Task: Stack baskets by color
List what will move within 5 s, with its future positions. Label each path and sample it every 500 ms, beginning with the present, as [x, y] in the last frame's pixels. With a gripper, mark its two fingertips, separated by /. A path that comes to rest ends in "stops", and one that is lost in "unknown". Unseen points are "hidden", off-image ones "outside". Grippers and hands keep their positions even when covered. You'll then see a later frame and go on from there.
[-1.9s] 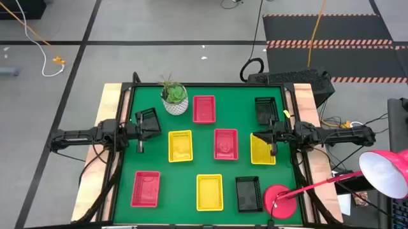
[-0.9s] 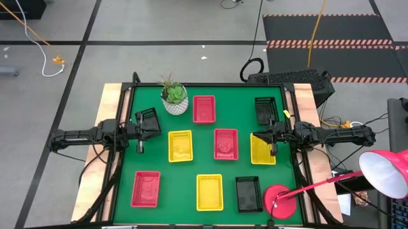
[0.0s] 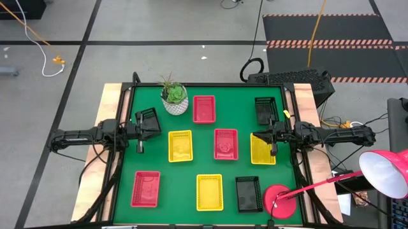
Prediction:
robot's left gripper: [160, 131]/[160, 133] [160, 131]/[160, 133] [160, 131]/[160, 132] [160, 131]/[160, 132] [154, 109]/[156, 114] [170, 93]/[176, 103] [173, 97]/[177, 107] [169, 95]/[173, 106] stops
robot's right gripper: [253, 134]/[253, 134] [253, 134]/[253, 134] [255, 132]/[255, 131] [257, 130]/[257, 129] [257, 126]/[257, 122] [241, 127]/[244, 115] [227, 132]/[229, 120] [226, 134]/[227, 124] [226, 134]/[227, 125] [226, 134]/[226, 125] [227, 128]/[227, 126]

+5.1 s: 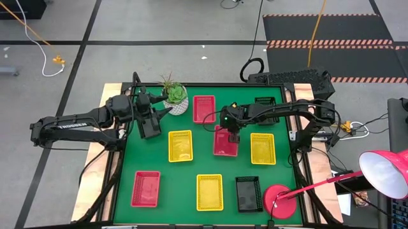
red plastic basket: [226, 141] [216, 139] [202, 138] [196, 122] [182, 145] [164, 168] [152, 181] [151, 183] [156, 184] [163, 186] [170, 187]
robot's left gripper: [169, 97]/[173, 108] [169, 97]/[173, 108] [170, 98]/[173, 109] [168, 103]/[175, 114] [167, 103]/[173, 115] [154, 95]/[160, 107] [153, 96]/[159, 108] [152, 97]/[159, 108] [152, 98]/[158, 109] [154, 100]/[159, 111] [170, 124]/[173, 137]
robot's right gripper: [227, 127]/[227, 127] [221, 123]/[221, 123] [207, 124]/[207, 123] [205, 109]/[205, 109] [192, 130]/[192, 130] [167, 148]/[167, 148] [154, 165]/[154, 165] [154, 164]/[154, 164] [155, 167]/[154, 162] [161, 165]/[161, 158] [200, 143]/[200, 135]

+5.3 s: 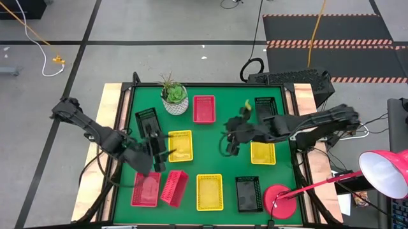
red plastic basket: [174, 188] [174, 188] [174, 189] [173, 189] [176, 191] [172, 188] [155, 185] [144, 186] stops
robot's left gripper: [174, 137]/[177, 150] [176, 154]/[180, 166] [175, 175]/[183, 184] [172, 175]/[180, 183] [174, 172]/[176, 174] [178, 167]/[178, 167] [147, 166]/[147, 166] [138, 171]/[138, 171] [135, 171]/[140, 173] [134, 170]/[143, 173] [140, 169]/[140, 169]
robot's right gripper: [221, 131]/[224, 124] [227, 111]/[231, 105] [230, 110]/[234, 105] [230, 116]/[234, 111] [230, 116]/[234, 111] [231, 117]/[234, 112] [230, 122]/[233, 117] stops

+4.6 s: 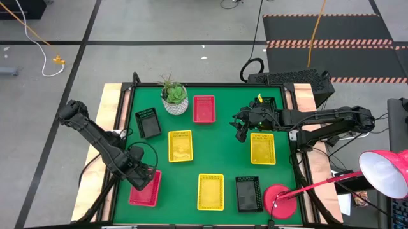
robot's left gripper: [135, 170]/[142, 172] [139, 169]/[140, 169] [143, 169]/[143, 169] [135, 170]/[143, 172] [138, 170]/[141, 171] [143, 170]/[144, 170] [141, 171]/[144, 172] [137, 167]/[149, 169] [139, 135]/[150, 138] [153, 123]/[157, 129] [151, 128]/[155, 135]

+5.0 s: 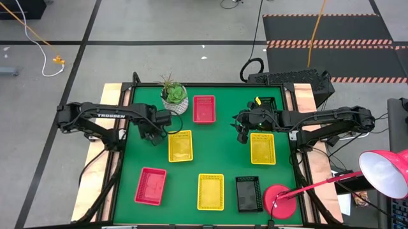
black plastic basket: [148, 123] [147, 123] [147, 122] [148, 121] [155, 120] [175, 137] [197, 159] [202, 158] [207, 157] [211, 160] [229, 172]
robot's left gripper: [151, 128]/[155, 135] [149, 129]/[152, 136] [150, 130]/[153, 137] [149, 127]/[152, 133] [152, 130]/[152, 131] [186, 158]/[186, 158] [189, 177]/[189, 178] [190, 172]/[190, 172] [196, 172]/[196, 172] [197, 165]/[195, 168] [200, 150]/[197, 160]
robot's right gripper: [230, 124]/[232, 117] [229, 123]/[232, 117] [230, 124]/[232, 118] [229, 123]/[232, 117] [230, 123]/[232, 117] [225, 149]/[223, 141] [226, 156]/[224, 148] [217, 161]/[214, 152] [218, 166]/[214, 158] [220, 167]/[220, 167] [234, 172]/[234, 172]

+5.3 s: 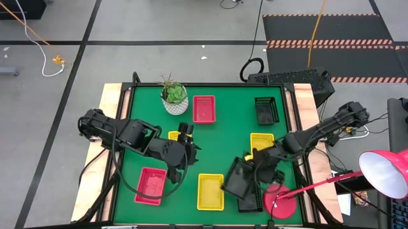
black plastic basket: [240, 179] [254, 190] [255, 194] [254, 194] [250, 192] stops
yellow plastic basket: [263, 149] [263, 149] [263, 149] [263, 149] [263, 149] [263, 149] [263, 149] [263, 149] [263, 149] [252, 152] [239, 156]
robot's left gripper: [202, 149]/[199, 159] [208, 142]/[206, 153] [211, 137]/[210, 148] [213, 137]/[213, 148] [213, 137]/[213, 148] [213, 139]/[212, 150] [210, 133]/[211, 143] [189, 145]/[191, 153] [181, 152]/[181, 160] [182, 151]/[183, 159] [184, 140]/[186, 148]
robot's right gripper: [252, 180]/[252, 180] [266, 187]/[266, 187] [266, 190]/[266, 190] [263, 191]/[263, 191] [259, 188]/[258, 188] [259, 188]/[253, 186] [251, 170]/[247, 164] [260, 170]/[258, 163] [265, 168]/[264, 161] [265, 164]/[265, 164] [253, 165]/[253, 165]

